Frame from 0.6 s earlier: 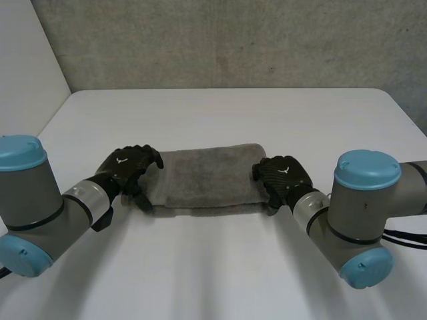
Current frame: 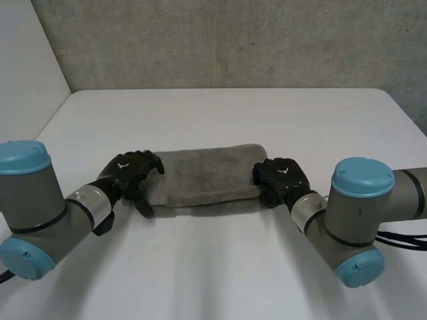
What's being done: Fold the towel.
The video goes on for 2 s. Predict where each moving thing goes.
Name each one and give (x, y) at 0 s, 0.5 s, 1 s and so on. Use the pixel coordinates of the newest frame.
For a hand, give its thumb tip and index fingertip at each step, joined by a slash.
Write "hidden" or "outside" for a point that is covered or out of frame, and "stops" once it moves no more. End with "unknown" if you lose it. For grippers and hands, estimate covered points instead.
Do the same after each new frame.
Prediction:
gray towel: (199, 181) (247, 194) (228, 198) stops
left hand: (150, 215)/(162, 172) (149, 211)/(161, 167) (163, 157)/(170, 106) (183, 185)/(191, 137) (196, 195)/(205, 148)
right hand: (268, 204)/(256, 181) (321, 210)/(310, 187) (193, 214)/(177, 196) (262, 199)/(239, 141) (261, 201)/(241, 145)

